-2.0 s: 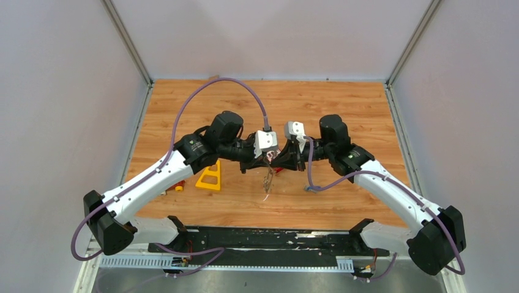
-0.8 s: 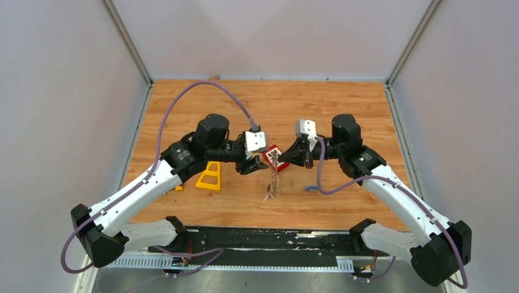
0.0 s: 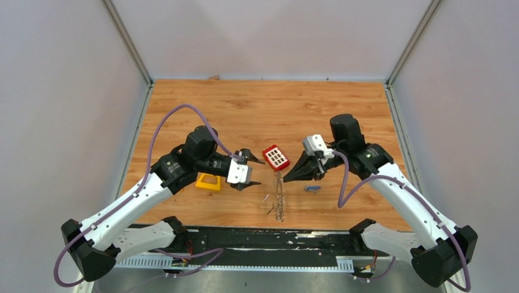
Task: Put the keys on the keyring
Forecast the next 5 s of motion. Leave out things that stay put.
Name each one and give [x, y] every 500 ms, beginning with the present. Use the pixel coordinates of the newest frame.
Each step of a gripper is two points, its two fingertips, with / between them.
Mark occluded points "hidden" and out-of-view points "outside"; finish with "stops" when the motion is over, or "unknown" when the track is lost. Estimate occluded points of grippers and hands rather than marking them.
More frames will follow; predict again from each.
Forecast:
large metal keyring with keys: [279, 196] [279, 195] [273, 186] [272, 181] [274, 183] [272, 178] [268, 171] [267, 177] [270, 179] [260, 182] [258, 187]
robot's left gripper: [265, 165]/[261, 183] [265, 174]/[261, 188] [269, 175]/[267, 184] [274, 165]/[273, 171] [275, 166]/[275, 168] [276, 168]/[276, 168] [271, 156]/[271, 156] [267, 162]/[267, 162] [270, 167]/[270, 167] [260, 171]/[260, 171] [255, 180]/[255, 180]
robot's right gripper: [283, 180]/[283, 179] [283, 186]/[283, 185] [278, 171]/[277, 170] [276, 166]/[276, 166] [276, 166]/[276, 165] [276, 167]/[276, 166] [280, 168]/[280, 153] [280, 165]/[280, 152] [280, 168]/[279, 157] [280, 170]/[279, 160] [279, 171]/[278, 162]

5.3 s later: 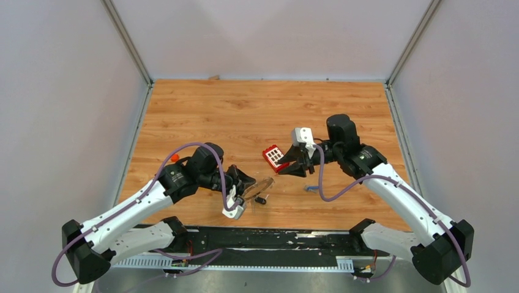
large metal keyring with keys: [259, 189] [264, 190] [270, 178] [268, 177] [267, 179] [268, 180] [270, 174] [269, 166] [267, 168] [272, 165] [272, 164]
robot's left gripper: [255, 182]/[255, 182] [261, 182]/[261, 182] [268, 163]/[268, 163] [266, 169]/[266, 169] [267, 170]/[267, 170] [269, 169]/[269, 169] [267, 164]/[268, 169] [266, 148]/[266, 154] [268, 150]/[268, 152] stops
robot's right gripper: [278, 172]/[277, 164] [278, 174]/[277, 166] [276, 175]/[275, 168] [273, 168]/[272, 161] [271, 169]/[271, 162] [270, 167]/[270, 166] [272, 162]/[272, 162] [271, 148]/[271, 147] stops

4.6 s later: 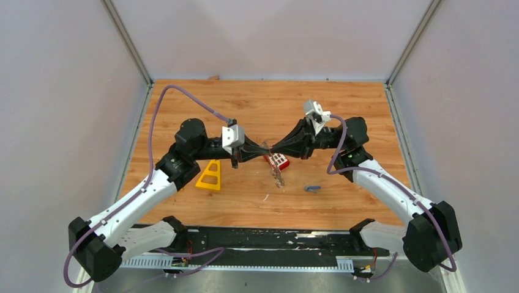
large metal keyring with keys: [272, 165] [271, 164] [267, 165] [266, 171] [267, 177] [267, 182] [267, 183] [268, 175] [268, 169] stops
robot's left gripper: [269, 152]/[269, 152] [270, 153]/[270, 153] [265, 153]/[265, 153] [265, 162]/[265, 162] [264, 168]/[264, 168] [266, 173]/[266, 173] [265, 173]/[265, 173] [263, 155]/[263, 164] [267, 153]/[267, 158] [268, 155]/[268, 155] [268, 153]/[268, 153]
robot's right gripper: [270, 148]/[270, 148] [270, 149]/[270, 147] [272, 155]/[272, 150] [268, 167]/[267, 159] [270, 167]/[269, 160] [268, 172]/[267, 167] [267, 171]/[266, 170] [267, 161]/[267, 160] [268, 153]/[268, 153] stops

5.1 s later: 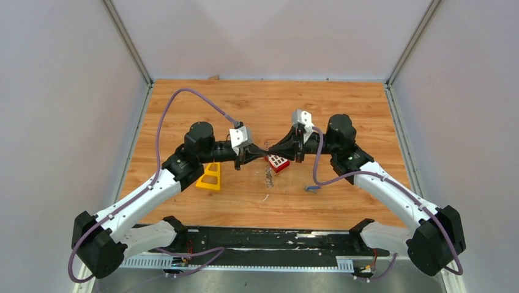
large metal keyring with keys: [268, 166] [264, 176] [258, 182] [254, 192] [257, 193] [257, 194] [254, 196] [253, 198] [255, 196] [260, 186] [264, 184]
robot's left gripper: [268, 154]/[268, 154] [262, 164]/[262, 164] [254, 172]/[254, 172] [251, 184]/[251, 184] [254, 184]/[254, 184] [253, 185]/[253, 185] [250, 188]/[250, 188] [249, 189]/[249, 189] [251, 188]/[251, 188] [257, 177]/[257, 177] [263, 173]/[263, 173]
robot's right gripper: [267, 151]/[267, 150] [272, 165]/[272, 156] [274, 166]/[273, 157] [274, 171]/[272, 162] [274, 173]/[273, 164] [274, 173]/[273, 166] [274, 174]/[272, 167] [274, 175]/[272, 167] [274, 174]/[272, 167] [272, 176]/[271, 167] [269, 177]/[268, 170]

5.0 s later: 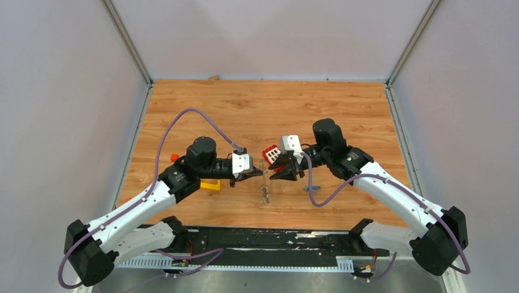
robot's right gripper: [269, 177]/[268, 170] [267, 176]/[266, 171] [266, 172]/[266, 171] [265, 170]/[265, 170] [265, 170]/[265, 168] [289, 163]/[292, 146] [310, 189]/[313, 175] [309, 193]/[310, 180] [306, 191]/[306, 183] [310, 177]/[310, 176] [315, 182]/[315, 181]

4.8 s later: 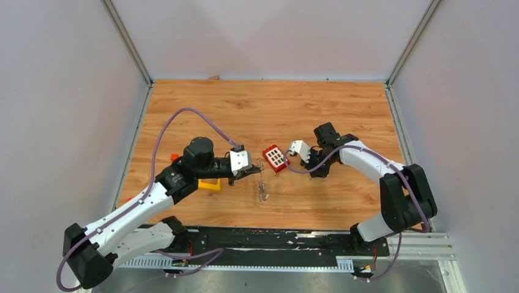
robot's right gripper: [312, 176]/[312, 176] [318, 187]/[318, 185] [320, 186]/[321, 182] [318, 190]/[318, 182] [317, 192]/[316, 184] [319, 192]/[319, 188] [319, 188]/[319, 188] [318, 185]/[318, 183] [317, 182]/[317, 178] [322, 187]/[321, 179] [323, 185]/[322, 182]

